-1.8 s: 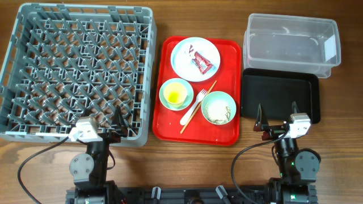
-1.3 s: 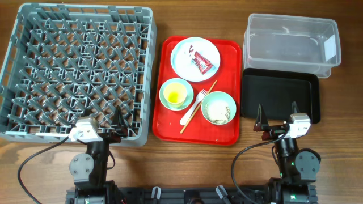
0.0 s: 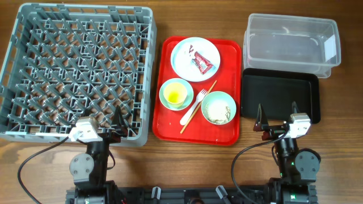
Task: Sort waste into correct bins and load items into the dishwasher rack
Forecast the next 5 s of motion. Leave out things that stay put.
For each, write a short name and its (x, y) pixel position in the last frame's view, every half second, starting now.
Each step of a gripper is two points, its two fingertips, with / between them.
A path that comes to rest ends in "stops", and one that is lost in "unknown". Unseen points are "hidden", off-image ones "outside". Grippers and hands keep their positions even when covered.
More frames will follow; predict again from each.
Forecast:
robot's left gripper: (88, 109)/(117, 106) (88, 109)/(117, 106) (89, 110)/(117, 107) (85, 105)/(114, 99) (83, 100)/(112, 91) (86, 102)/(115, 93) (88, 100)/(117, 92) stops
robot's right gripper: (261, 104)/(292, 102) (261, 104)/(292, 102) (259, 105)/(287, 104) (261, 87)/(289, 88) (258, 76)/(287, 77) (253, 78)/(280, 78) (232, 73)/(259, 70) (215, 51)/(242, 49) (209, 53)/(236, 49) (204, 42)/(232, 38) (183, 36)/(209, 29)

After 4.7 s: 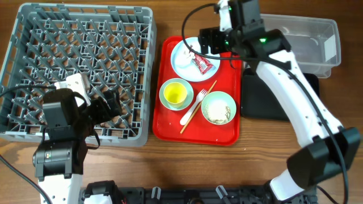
crumpled white napkin: (185, 55) hidden hidden hidden hidden hidden hidden (272, 50) stops
red wrapper: (200, 60) (200, 60) (200, 60) hidden (204, 58) (204, 58) (204, 58) (204, 58) (205, 58) (212, 49) (256, 46)
robot's right gripper: (198, 37)/(226, 32) (175, 49)/(198, 42) (177, 60)/(196, 61) (185, 63)/(190, 64) (196, 47)/(197, 47) (261, 32)/(266, 34) (216, 33)/(236, 31) (195, 58)/(212, 53) (199, 65)/(211, 62) (211, 53)/(211, 53) (251, 30)/(271, 39)

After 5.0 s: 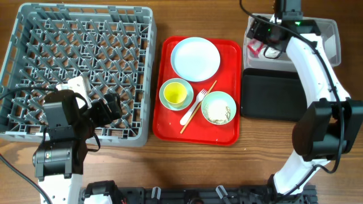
green bowl: (218, 108) (218, 108) (218, 108) (218, 108) (218, 108) (219, 110) (229, 102) (241, 91) (254, 80) (262, 81) (270, 81)
rice and food scraps: (218, 112) (218, 112) (218, 112) (218, 112) (218, 112) (219, 114) (231, 106) (245, 96) (259, 86) (262, 94) (265, 101)
robot's right gripper: (251, 30)/(271, 39) (249, 49)/(272, 56) (228, 85)/(249, 86) (196, 109)/(215, 105) (197, 114)/(209, 112) (204, 114)/(204, 114) (201, 110)/(202, 110) (215, 83)/(215, 83) (249, 71)/(249, 72) (258, 74)/(258, 74) (282, 71)/(282, 71)

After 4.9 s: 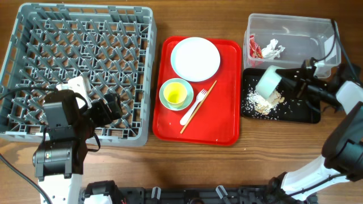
green bowl: (269, 82) (273, 78) (277, 74) (278, 75) (268, 83) (247, 73) (220, 64) (202, 65) (199, 65) stops
robot's right gripper: (277, 72)/(277, 72) (293, 66)/(293, 67) (296, 62)/(296, 63) (287, 65)/(286, 65) (273, 73)/(273, 74) (236, 73)/(237, 73) (208, 50)/(208, 50) (188, 60)/(188, 60) (186, 72)/(191, 71) (186, 74)/(194, 72) (182, 95)/(191, 93)

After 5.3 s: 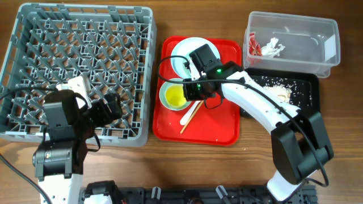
yellow cup: (176, 96) (180, 91) (184, 63) (174, 66) (167, 70) (162, 74) (162, 73) (160, 70) (154, 65) (128, 68) (100, 85)
robot's left gripper: (90, 104)/(118, 96) (93, 103)/(121, 96) (123, 79)/(143, 79) (147, 69)/(153, 83) (157, 71)/(160, 89) (157, 67)/(160, 86) (157, 68)/(160, 83) (158, 70)/(159, 82) (147, 66)/(150, 72) (119, 72)/(127, 69) (90, 94)/(101, 86)
robot's right gripper: (186, 94)/(187, 94) (191, 89)/(192, 89) (198, 64)/(198, 64) (187, 67)/(187, 67) (180, 71)/(180, 71) (175, 75)/(175, 75) (175, 75)/(175, 75) (175, 74)/(175, 75) (174, 68)/(177, 71) (199, 73)/(208, 76) (222, 79)/(232, 81)

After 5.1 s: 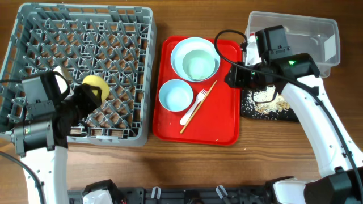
yellow cup: (95, 89) (91, 104) (94, 105) stops
light blue bowl: (176, 95) (176, 95) (176, 95) (176, 95) (176, 95) (176, 95) hidden hidden (176, 86) (165, 68) (131, 51)
robot's left gripper: (87, 98)/(99, 90) (81, 111)/(93, 102) (85, 111)/(96, 102) (77, 109)/(101, 91) (121, 72)/(149, 66) (175, 80)/(199, 83) (185, 97)/(198, 100) (191, 99)/(191, 99) (193, 91)/(193, 91) (188, 72)/(188, 72) (123, 38)/(123, 38)
robot's right gripper: (225, 79)/(236, 81) (239, 80)/(250, 81) (239, 80)/(251, 82) (238, 80)/(252, 82) (242, 77)/(260, 81) (264, 74)/(282, 82) stops

